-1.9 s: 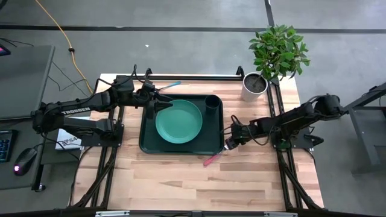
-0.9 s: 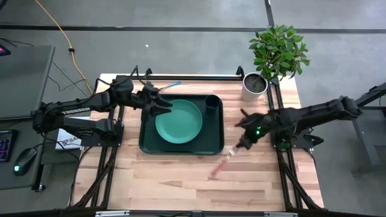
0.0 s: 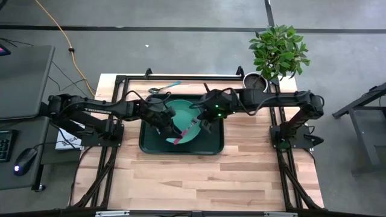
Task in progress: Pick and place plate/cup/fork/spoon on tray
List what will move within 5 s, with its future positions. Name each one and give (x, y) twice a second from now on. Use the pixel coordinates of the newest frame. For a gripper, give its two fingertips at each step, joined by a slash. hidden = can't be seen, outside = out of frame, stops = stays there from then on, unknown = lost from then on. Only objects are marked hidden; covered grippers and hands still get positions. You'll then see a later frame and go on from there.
pink-handled fork: (185, 131) (183, 131) (179, 126) (165, 118) (152, 115) (152, 115) (156, 115) (155, 117) (156, 120) stops
robot's left gripper: (182, 133)/(182, 137) (180, 134)/(181, 138) (180, 135)/(180, 136) (164, 119)/(164, 119) (150, 126)/(150, 126) (153, 124)/(153, 124) (156, 123)/(156, 123) (155, 126)/(155, 126) (157, 129)/(157, 129) stops
robot's right gripper: (198, 118)/(198, 118) (196, 118)/(196, 118) (197, 117)/(197, 117) (211, 107)/(215, 102) (212, 106)/(216, 101) (212, 104)/(216, 99) stops

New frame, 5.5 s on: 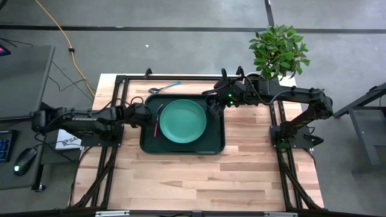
robot's left gripper: (156, 123)/(158, 122) (156, 106)/(157, 107) (160, 109)/(160, 109) (161, 110)/(161, 110) (158, 110)/(158, 110) (155, 108)/(155, 108) (162, 108)/(162, 108) (162, 76)/(162, 76) (162, 85)/(165, 88) (162, 85)/(166, 89) (164, 86)/(164, 86)

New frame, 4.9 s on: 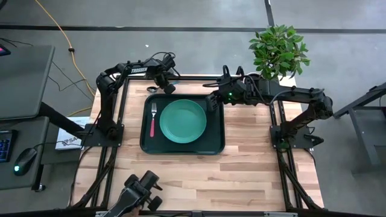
robot's left gripper: (164, 87)/(164, 87) (166, 76)/(166, 76) (166, 75)/(166, 75) (149, 81)/(152, 82) (143, 83)/(149, 85) (144, 91)/(149, 90) (143, 89)/(147, 86) (142, 90)/(146, 88) (143, 89)/(147, 86) (144, 88)/(146, 88) (145, 85)/(145, 85)

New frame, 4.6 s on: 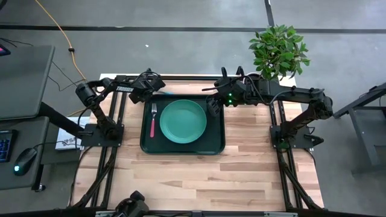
blue-handled spoon: (157, 90) (157, 90) (157, 90) (157, 90) (157, 90) (158, 90) hidden hidden (165, 75) (167, 69) (166, 77)
robot's left gripper: (145, 88)/(145, 88) (145, 84)/(145, 84) (145, 88)/(147, 87) (142, 91)/(147, 87) (141, 88)/(146, 84) (145, 91)/(150, 87) (144, 89)/(144, 89) (147, 81)/(147, 81) (159, 68)/(159, 68) (161, 49)/(161, 49) (170, 70)/(170, 70)

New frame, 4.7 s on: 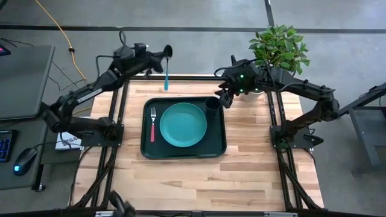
blue-handled spoon: (167, 67) (166, 83) (164, 99) (165, 115) (174, 125) (178, 127) (180, 127) (182, 127) (185, 126) (189, 124) (169, 127)
robot's left gripper: (166, 52)/(166, 52) (171, 84)/(171, 84) (170, 99)/(170, 99) (164, 99)/(164, 99) (175, 110)/(175, 110) (180, 112)/(180, 112) (181, 110)/(181, 110) (184, 111)/(184, 111) (181, 108)/(182, 109) (155, 94)/(156, 97) (160, 106)/(161, 109)
robot's right gripper: (216, 94)/(219, 88) (200, 98)/(202, 93) (174, 104)/(176, 99) (193, 118)/(193, 114) (188, 117)/(190, 113) (184, 113)/(186, 109) (184, 111)/(185, 108) (185, 112)/(185, 111) (188, 110)/(188, 110) (192, 107)/(192, 107) (168, 108)/(168, 108)

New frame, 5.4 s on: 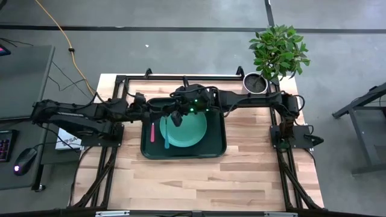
blue-handled spoon: (166, 127) (167, 127) (156, 122) (153, 129) (158, 129) (162, 128) (161, 126) stops
robot's left gripper: (165, 109)/(166, 113) (167, 111)/(167, 111) (156, 107)/(156, 107) (151, 117)/(151, 117) (156, 117)/(156, 117) (161, 117)/(161, 117) (158, 115)/(158, 115) (160, 115)/(160, 115) (158, 114)/(161, 114) (157, 108)/(161, 109) (160, 99)/(162, 99)
robot's right gripper: (165, 109)/(165, 109) (166, 109)/(166, 109) (177, 108)/(180, 104) (204, 123)/(208, 116) (207, 126)/(211, 122) (206, 126)/(210, 122) (206, 126)/(210, 122) (205, 126)/(210, 121) (205, 126)/(210, 121) (205, 126)/(210, 121) (202, 124)/(205, 119)

